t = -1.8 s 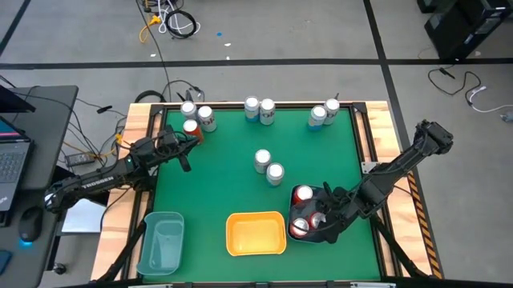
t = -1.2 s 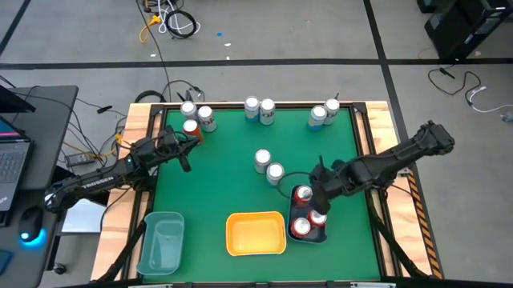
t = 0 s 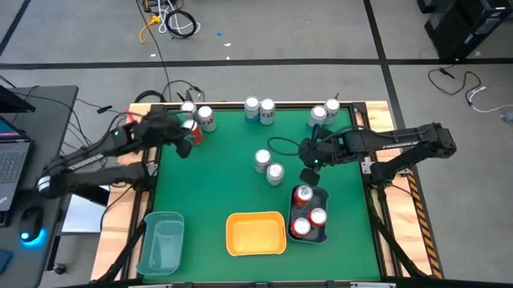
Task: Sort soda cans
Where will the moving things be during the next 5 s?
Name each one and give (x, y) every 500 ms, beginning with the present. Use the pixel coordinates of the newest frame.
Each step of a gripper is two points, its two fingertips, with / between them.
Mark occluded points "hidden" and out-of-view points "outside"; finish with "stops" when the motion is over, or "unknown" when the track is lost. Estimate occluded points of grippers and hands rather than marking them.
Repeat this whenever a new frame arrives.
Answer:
red soda can: (193, 132) (193, 132) (195, 131) (197, 130) (200, 129) stops
robot's left gripper: (191, 129)/(191, 130) (187, 128)/(195, 137) (181, 122)/(191, 132) (188, 122)/(198, 131) (190, 122)/(198, 130) (192, 132)/(197, 137) (194, 119)/(198, 124) (194, 117)/(202, 127) stops

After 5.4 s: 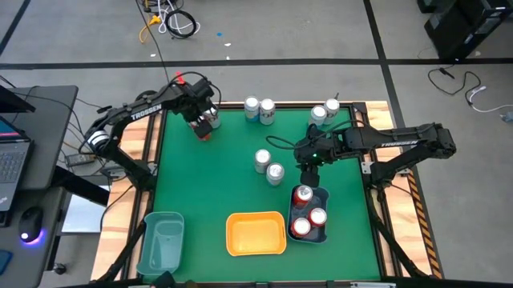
red soda can: (203, 130) (204, 129) (206, 129) (210, 132) (220, 142) (235, 150) stops
robot's left gripper: (194, 116)/(203, 128) (193, 116)/(202, 127) (197, 119)/(205, 129) (202, 125)/(207, 134) (215, 136)/(219, 145) (232, 140)/(234, 150) (233, 142)/(235, 151) (227, 144)/(229, 153) (218, 134)/(221, 143) (207, 124)/(211, 133) (209, 126)/(212, 136)
robot's right gripper: (296, 167)/(298, 157) (297, 167)/(298, 158) (297, 168)/(298, 159) (297, 168)/(298, 159) (290, 167)/(291, 158) (257, 159)/(259, 150) (240, 152)/(246, 138) (235, 153)/(242, 138) (231, 149)/(238, 134) (229, 147)/(237, 132) (229, 147)/(235, 131)

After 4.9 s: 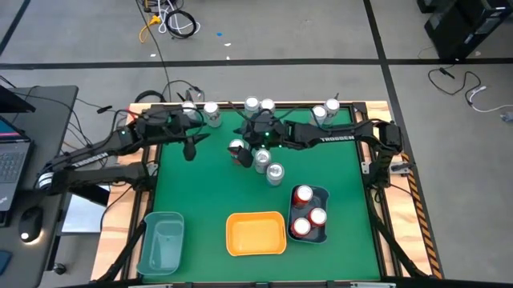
red soda can: (237, 152) (237, 152) (237, 150) (238, 146) hidden hidden (322, 187) (318, 191) (313, 194) (309, 192) (309, 193)
red soda can: (302, 196) (302, 196) (302, 196) (302, 196) (302, 196) (302, 196) (301, 197) (297, 199) (295, 200) (293, 202) (293, 204)
robot's right gripper: (228, 148)/(234, 132) (230, 152)/(234, 136) (233, 157)/(236, 141) (232, 153)/(234, 139) (273, 137)/(280, 121) (313, 161)/(325, 148) (317, 192)/(329, 181) (313, 196)/(324, 186) (309, 199)/(319, 188) (305, 203)/(318, 189) (307, 202)/(316, 191)

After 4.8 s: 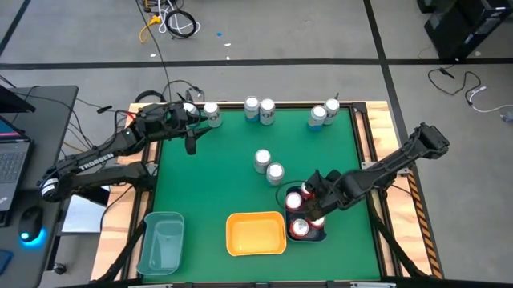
red soda can: (309, 193) (309, 194) (304, 194) (299, 194) (298, 194) (301, 197) (308, 198) (308, 197) hidden hidden hidden
red soda can: (293, 202) (293, 206) (294, 209) (294, 212) (294, 212) (295, 214) (297, 210) stops
robot's right gripper: (306, 202)/(317, 190) (307, 202)/(316, 192) (306, 209)/(317, 195) (303, 192)/(311, 182) (300, 190)/(301, 189) (305, 196)/(305, 196) (320, 195)/(320, 195) (314, 196)/(314, 196) (309, 193)/(310, 191) (302, 197)/(303, 194) (300, 203)/(302, 191)

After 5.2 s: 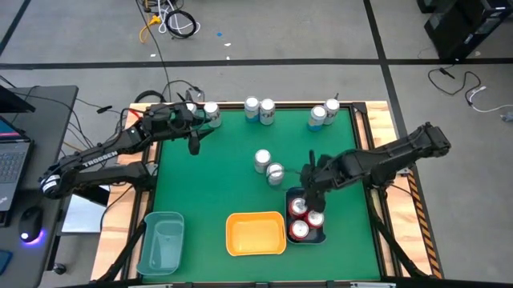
orange plastic tray: (256, 234) (256, 234) (256, 234) (256, 234) (256, 234) (256, 234) (256, 234) (256, 234) (256, 233) (256, 231) (252, 223)
robot's left gripper: (211, 120)/(215, 129) (211, 118)/(214, 127) (226, 133)/(226, 135) (232, 160)/(232, 160) (235, 166)/(235, 166) (235, 163)/(235, 163) (235, 179)/(235, 179) (248, 203)/(247, 205) (261, 206)/(258, 216) (259, 204)/(259, 213) (250, 205)/(250, 205)
robot's right gripper: (308, 194)/(313, 181) (302, 160)/(307, 149) (293, 156)/(296, 146) (289, 186)/(289, 183) (306, 178)/(307, 175) (303, 181)/(303, 174) (315, 209)/(316, 207) (321, 217)/(321, 215) stops

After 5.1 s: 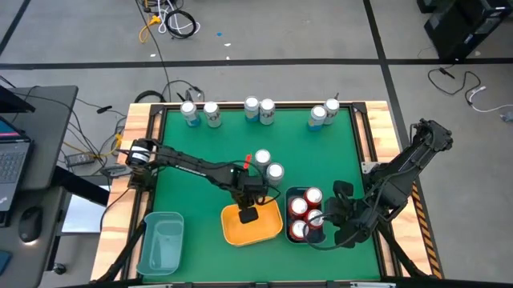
silver soda can: (275, 174) (275, 174) (275, 174) (275, 174) (275, 174) (274, 173) (269, 176) (262, 184) (257, 192) stops
orange plastic tray: (252, 222) (242, 217) (244, 210) (244, 209) (244, 209) (244, 209) (244, 209) (244, 207) stops
robot's left gripper: (250, 205)/(250, 205) (242, 198)/(242, 198) (242, 190)/(242, 194) (241, 176)/(242, 186) (243, 175)/(244, 186) (235, 172)/(235, 183) stops
robot's right gripper: (323, 219)/(323, 216) (311, 204)/(311, 202) (292, 183)/(292, 179) (280, 178)/(283, 164) (274, 182)/(277, 161) (271, 181)/(274, 162) (273, 180)/(275, 165) (260, 189)/(260, 173) (257, 200)/(256, 185) (255, 198)/(255, 183) (254, 199)/(254, 179)

